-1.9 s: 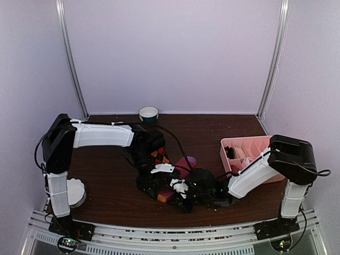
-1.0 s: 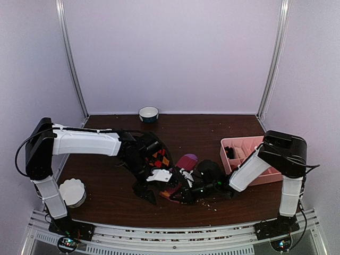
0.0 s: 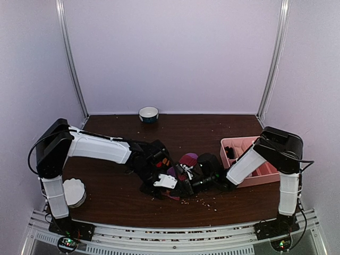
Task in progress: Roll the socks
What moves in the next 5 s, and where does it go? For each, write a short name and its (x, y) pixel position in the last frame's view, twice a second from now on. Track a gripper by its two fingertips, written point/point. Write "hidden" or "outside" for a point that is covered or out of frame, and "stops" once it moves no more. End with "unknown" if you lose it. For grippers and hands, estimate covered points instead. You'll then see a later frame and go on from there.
magenta sock with purple toe: (179, 176) (180, 176) (179, 177) (173, 179) (170, 184) (169, 184) (169, 184) (169, 182) (170, 180) (171, 179) (173, 180)
robot's left gripper: (165, 191)/(161, 199) (166, 190)/(163, 197) (167, 191)/(167, 192) (153, 194)/(152, 195) (153, 201)/(153, 201) (154, 201)/(154, 201) (154, 201)/(154, 201) (154, 201)/(154, 202) (155, 182)/(154, 192) (144, 159)/(146, 174) (158, 185)/(155, 196)
robot's right gripper: (173, 196)/(173, 196) (173, 196)/(173, 196) (177, 193)/(179, 192) (190, 194)/(196, 190) (208, 174)/(226, 167) (193, 213)/(202, 193) (161, 211)/(163, 200) (161, 208)/(163, 202) (163, 202)/(163, 201) (167, 201)/(168, 200) (168, 200)/(169, 199)

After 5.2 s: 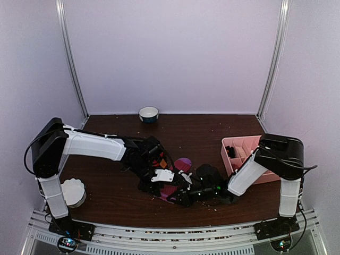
magenta sock with purple toe: (173, 180) (173, 181) (168, 186) (170, 187) (170, 186) (170, 186) (170, 184) (171, 182) (172, 181) (172, 181) (169, 183)
robot's left gripper: (162, 188)/(160, 196) (163, 195)/(162, 196) (155, 201)/(155, 202) (160, 201)/(160, 202) (160, 201)/(160, 201) (160, 200)/(160, 201) (157, 191)/(156, 197) (158, 186)/(154, 196) (161, 190)/(158, 196) (161, 192)/(160, 193) (157, 197)/(157, 198)
robot's right gripper: (169, 200)/(169, 199) (174, 201)/(176, 199) (186, 205)/(189, 199) (197, 201)/(213, 185) (176, 214)/(184, 194) (166, 211)/(168, 200) (165, 200)/(165, 199) (167, 198)/(168, 197) (167, 195)/(167, 195) (170, 195)/(174, 193) (180, 207)/(193, 193)

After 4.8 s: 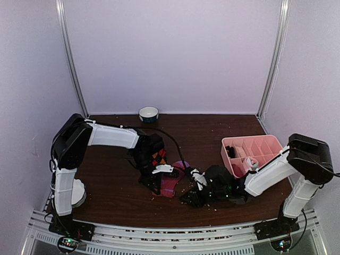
magenta sock with purple toe: (171, 181) (167, 185) (167, 185) (167, 185) (167, 184) (162, 183) (162, 184) (165, 184) (167, 182) (164, 186) (162, 189)
robot's left gripper: (159, 194)/(159, 194) (155, 200)/(155, 200) (155, 199)/(155, 200) (155, 199)/(155, 200) (155, 190)/(152, 200) (149, 156)/(149, 177) (140, 166)/(138, 183) (155, 188)/(151, 199) (157, 191)/(156, 192) (154, 194)/(153, 195) (153, 201)/(152, 201)
robot's right gripper: (180, 199)/(186, 195) (186, 196)/(203, 182) (173, 216)/(178, 200) (161, 204)/(162, 196) (158, 200)/(159, 197) (159, 198)/(160, 197) (163, 194)/(163, 193) (164, 193)/(165, 193) (167, 193)/(170, 192) (176, 205)/(188, 191) (182, 209)/(197, 192)

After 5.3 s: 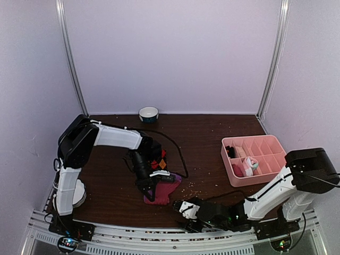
robot's left gripper: (153, 200)/(153, 201) (153, 200)/(153, 201) (151, 194)/(150, 200) (152, 183)/(149, 193) (156, 186)/(152, 196) (157, 193)/(156, 195) (150, 200)/(149, 201) (150, 200)/(150, 202) (151, 197)/(150, 199) stops
robot's right gripper: (176, 221)/(184, 203) (161, 206)/(164, 195) (160, 201)/(160, 199) (161, 199)/(162, 198) (162, 198)/(163, 197) (166, 201)/(168, 197) (176, 201)/(185, 186) (181, 187)/(195, 176) (177, 192)/(191, 191) (178, 200)/(184, 201) (178, 183)/(178, 183)

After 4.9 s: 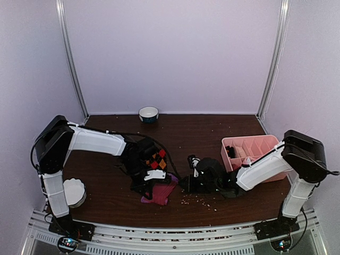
magenta sock with purple toe: (160, 191) (161, 190) (163, 189) (164, 188) (164, 188) (163, 187) stops
robot's left gripper: (151, 197)/(151, 198) (152, 197)/(152, 198) (157, 197)/(157, 198) (158, 196)/(159, 197) (158, 196)/(159, 196) (157, 196)/(159, 197) (149, 180)/(149, 189) (156, 179)/(150, 197) (159, 185)/(155, 196) (158, 186)/(158, 189) (156, 190)/(156, 192)
robot's right gripper: (179, 184)/(179, 184) (171, 182)/(171, 182) (176, 177)/(177, 177) (186, 202)/(193, 194) (167, 200)/(172, 186) (162, 199)/(164, 193) (163, 192)/(164, 191) (164, 190)/(165, 190) (164, 189)/(165, 188) (171, 190)/(174, 188) (187, 190)/(199, 181)

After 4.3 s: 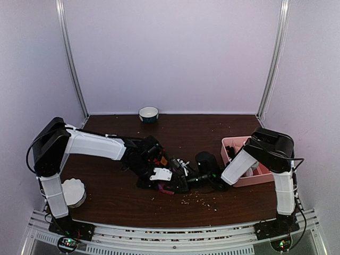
robot's left gripper: (159, 186)/(158, 190) (156, 187)/(156, 189) (155, 191)/(155, 193) (156, 194)/(156, 195) (155, 193)/(155, 195) (155, 194)/(155, 195) (154, 194)/(154, 195) (154, 192)/(154, 195) (145, 162)/(148, 180) (154, 167)/(149, 188) (164, 182)/(159, 193)
robot's right gripper: (166, 189)/(167, 188) (180, 191)/(188, 184) (186, 183)/(199, 175) (170, 200)/(178, 188) (174, 197)/(182, 188) (173, 204)/(181, 192) (160, 190)/(167, 180) (162, 190)/(163, 189) (166, 189)/(168, 188) stops

